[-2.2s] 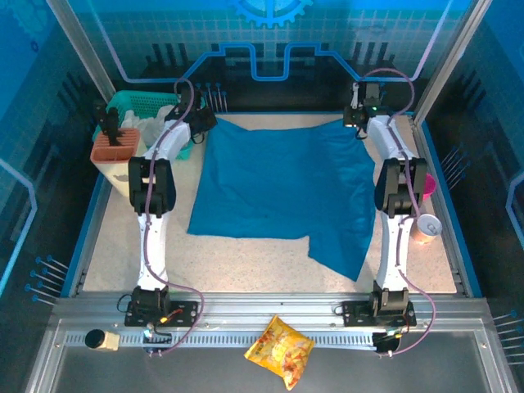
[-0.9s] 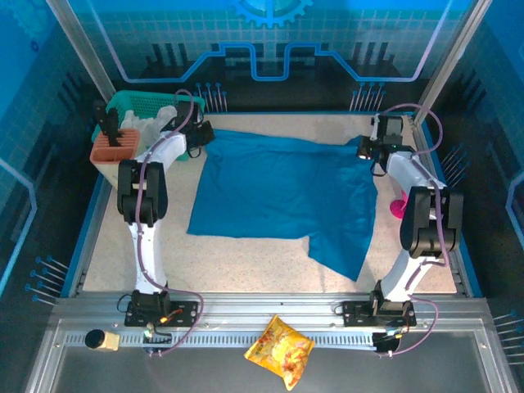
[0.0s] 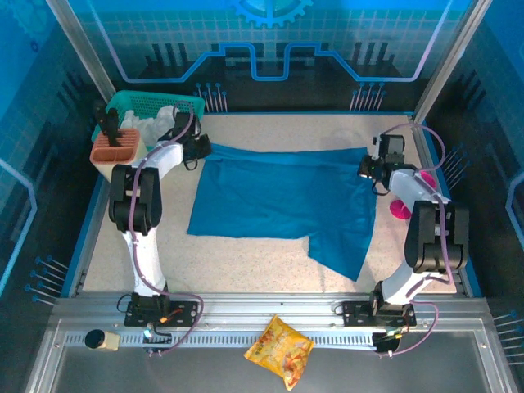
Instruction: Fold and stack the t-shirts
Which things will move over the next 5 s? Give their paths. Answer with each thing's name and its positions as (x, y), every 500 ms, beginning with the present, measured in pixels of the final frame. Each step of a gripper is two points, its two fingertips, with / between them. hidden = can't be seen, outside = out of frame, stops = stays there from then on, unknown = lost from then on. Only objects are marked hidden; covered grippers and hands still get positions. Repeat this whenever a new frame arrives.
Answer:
robot's left gripper: (204, 150)/(204, 150) (194, 163)/(208, 158) (187, 149)/(208, 143) (179, 148)/(207, 141) (175, 147)/(204, 140) (177, 150)/(206, 142) (175, 148)/(204, 141) (175, 158)/(204, 150) (174, 158)/(203, 150) (172, 178)/(201, 168) (170, 195)/(195, 185)
robot's right gripper: (367, 166)/(367, 166) (363, 176)/(363, 176) (354, 193)/(365, 195) (338, 158)/(350, 158) (332, 157)/(341, 157) (334, 162)/(335, 162) (327, 173)/(328, 173) (314, 188)/(317, 188) (317, 180)/(326, 180) (319, 178)/(326, 179) (315, 188)/(315, 188)

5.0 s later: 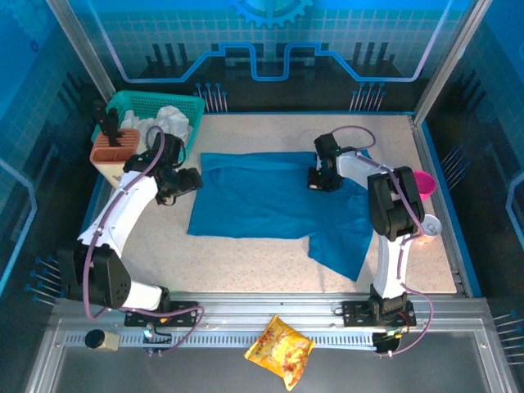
blue t-shirt: (292, 201) (292, 201) (291, 200) (289, 200) (288, 200) (289, 200) (290, 200) (291, 198) (290, 193) (290, 188) (289, 185)
robot's left gripper: (170, 195)/(195, 186) (180, 234)/(198, 224) (184, 240)/(197, 232) (184, 235)/(192, 230) (191, 228)/(191, 228) (197, 212)/(198, 211) (197, 208)/(197, 208) (199, 207)/(199, 207) (200, 206)/(200, 206) (199, 195)/(199, 195) (197, 179)/(197, 179)
robot's right gripper: (314, 188)/(315, 188) (310, 176)/(312, 176) (319, 187)/(321, 188) (318, 188)/(319, 188) (334, 173)/(348, 166) (353, 281)/(350, 267) (353, 291)/(347, 279) (352, 287)/(348, 276) (350, 278)/(350, 277) (351, 192)/(351, 192) (355, 165)/(355, 165)

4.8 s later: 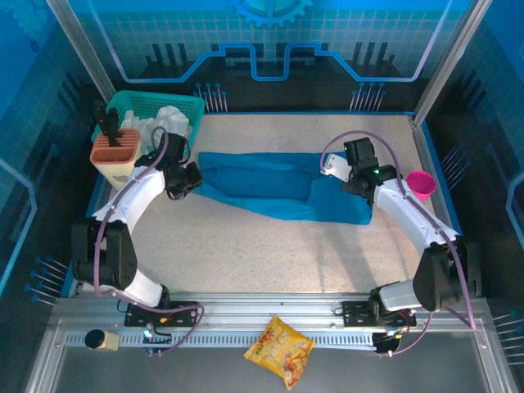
blue t-shirt: (290, 185) (289, 184) (287, 183) (287, 182) (287, 182) (286, 180) (279, 179) (272, 188) (277, 199) (279, 199) (280, 195)
robot's left gripper: (196, 185)/(197, 185) (201, 178)/(201, 178) (193, 185)/(205, 178) (187, 166)/(207, 156) (226, 143)/(227, 142) (224, 163)/(224, 163) (213, 191)/(213, 191) (230, 227)/(230, 227) (245, 233)/(251, 231) (265, 166)/(269, 165) (260, 174)/(263, 173)
robot's right gripper: (355, 174)/(355, 174) (354, 158)/(355, 158) (350, 160)/(351, 159) (356, 154)/(369, 146) (352, 187)/(353, 187) (341, 204)/(342, 204) (338, 169)/(338, 169) (320, 152)/(320, 152) (310, 151)/(311, 152) (302, 178)/(302, 178) (298, 189)/(298, 189)

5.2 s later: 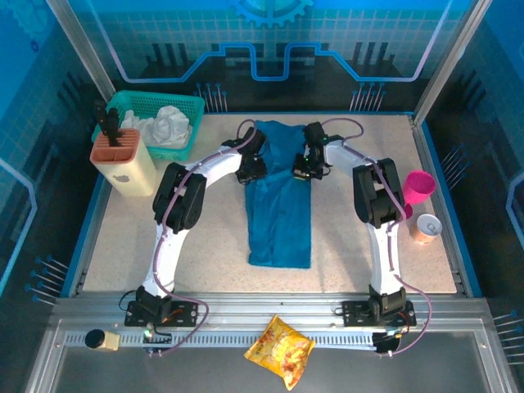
robot's left gripper: (254, 178)/(257, 177) (253, 176)/(256, 175) (253, 171)/(263, 169) (224, 127)/(249, 119) (169, 162)/(198, 148) (171, 166)/(200, 152) (176, 171)/(200, 159) (190, 225)/(214, 216) (226, 251)/(248, 248) (247, 266)/(266, 266) (255, 267)/(272, 264)
robot's right gripper: (297, 178)/(297, 178) (303, 181)/(303, 181) (301, 180)/(307, 181) (265, 247)/(277, 238) (266, 273)/(278, 265) (269, 266)/(277, 260) (279, 257)/(279, 256) (301, 264)/(301, 264) (302, 257)/(302, 258) (307, 254)/(317, 255) (316, 248)/(324, 248)

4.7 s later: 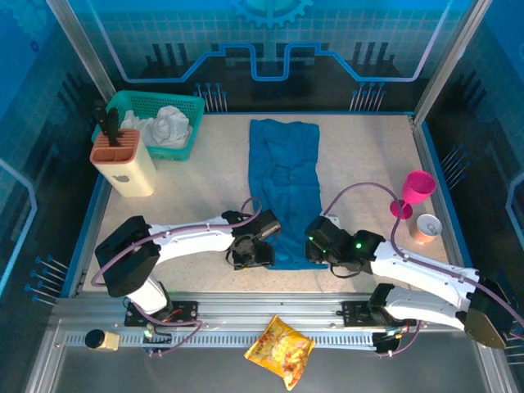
robot's left gripper: (248, 266)/(267, 265) (259, 257)/(276, 255) (258, 223)/(272, 249) (265, 254)/(258, 275) (270, 257)/(262, 274) (274, 261)/(269, 272) (267, 263)/(267, 264) (258, 259)/(258, 259) (256, 258)/(256, 258) (255, 260)/(255, 261) (256, 245)/(256, 246)
robot's right gripper: (310, 249)/(319, 249) (318, 249)/(327, 248) (313, 241)/(325, 236) (323, 224)/(338, 215) (331, 223)/(346, 215) (331, 223)/(346, 215) (328, 226)/(340, 216) (319, 273)/(316, 256) (307, 284)/(302, 270) (302, 282)/(300, 277) (302, 245)/(302, 245)

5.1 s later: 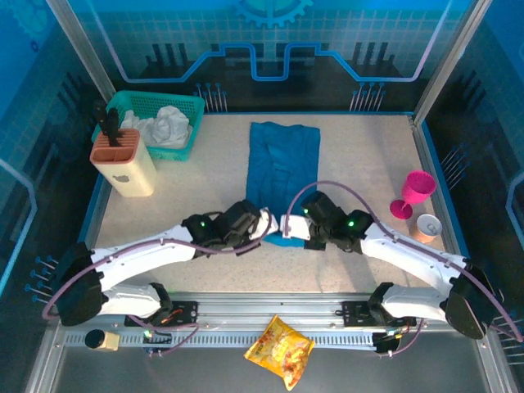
blue t-shirt: (282, 185) (282, 176) (282, 173) (282, 172) (282, 172) (282, 172) (282, 172) (282, 172) (282, 172) (283, 171) (286, 165)
robot's left gripper: (255, 231)/(255, 231) (255, 182)/(256, 183) (258, 179)/(258, 179) (254, 165)/(263, 181) (222, 119)/(245, 141) (248, 169)/(250, 201) (259, 208)/(251, 233) (261, 206)/(254, 226) (263, 204)/(258, 218) (259, 200)/(259, 200) (261, 185)/(261, 186)
robot's right gripper: (301, 231)/(301, 231) (303, 189)/(303, 189) (301, 180)/(301, 180) (298, 179)/(304, 171) (316, 154)/(330, 141) (298, 210)/(304, 190) (302, 235)/(303, 218) (303, 226)/(305, 211) (302, 225)/(303, 213) (303, 215)/(303, 215) (307, 202)/(307, 201)

